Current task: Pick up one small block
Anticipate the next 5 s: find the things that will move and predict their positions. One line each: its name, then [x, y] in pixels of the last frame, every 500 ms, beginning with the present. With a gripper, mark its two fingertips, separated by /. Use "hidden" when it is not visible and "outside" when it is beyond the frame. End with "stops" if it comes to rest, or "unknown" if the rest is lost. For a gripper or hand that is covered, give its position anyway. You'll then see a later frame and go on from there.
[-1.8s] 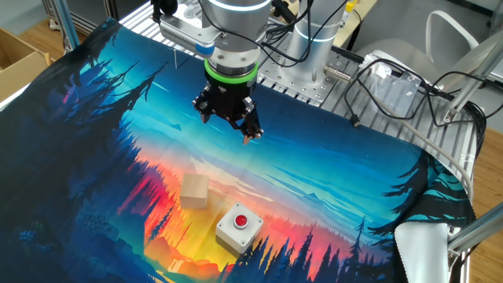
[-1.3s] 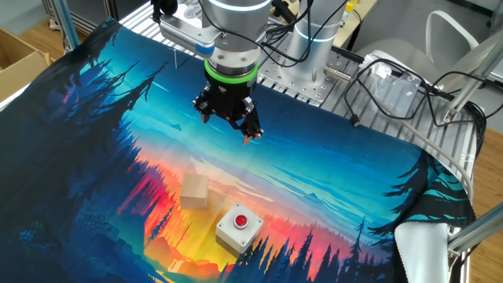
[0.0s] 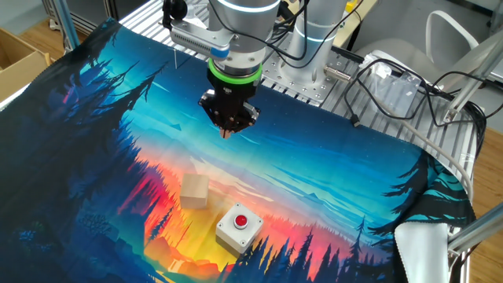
gripper: [227, 136]/[225, 136] [226, 136]/[226, 136] [226, 137]/[226, 137] [219, 145]/[219, 145] [208, 160]/[208, 160] [198, 174]/[198, 174] [191, 183]/[191, 183] [184, 181]/[184, 181] stops

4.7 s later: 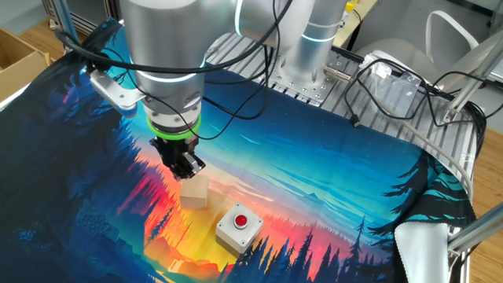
gripper: [179, 179]/[179, 179] [185, 177]/[185, 177] [188, 173]/[188, 173] [192, 171]/[192, 171] [195, 172]/[194, 171] [196, 177]/[194, 171] [198, 189]/[192, 164] [200, 199]/[192, 163] [197, 206]/[188, 170] stops

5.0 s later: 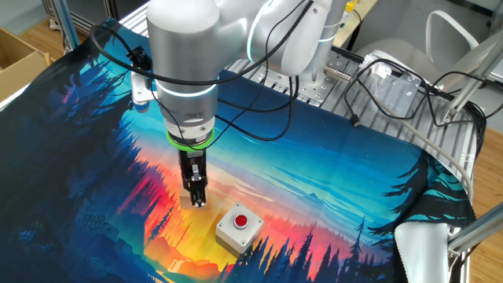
gripper: [197, 207]/[189, 172] [197, 206]/[189, 171] [196, 207]/[187, 172] [197, 205]/[187, 170] [197, 208]/[185, 172] [197, 207]/[186, 172] [198, 207]/[186, 171] [198, 212]/[187, 176] [198, 212]/[187, 177] [197, 209]/[189, 184] [197, 208]/[189, 186]

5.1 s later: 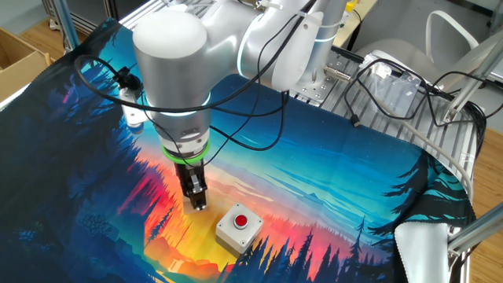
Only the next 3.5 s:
small wooden block: [196, 196] [194, 190] [192, 180] [191, 166] [189, 153] [190, 148] [191, 142] [191, 138]
gripper: [197, 207]/[188, 186] [197, 199]/[185, 179] [198, 183]/[181, 165] [200, 168]/[179, 153] [202, 154]/[176, 144] [204, 142]/[176, 134] stops

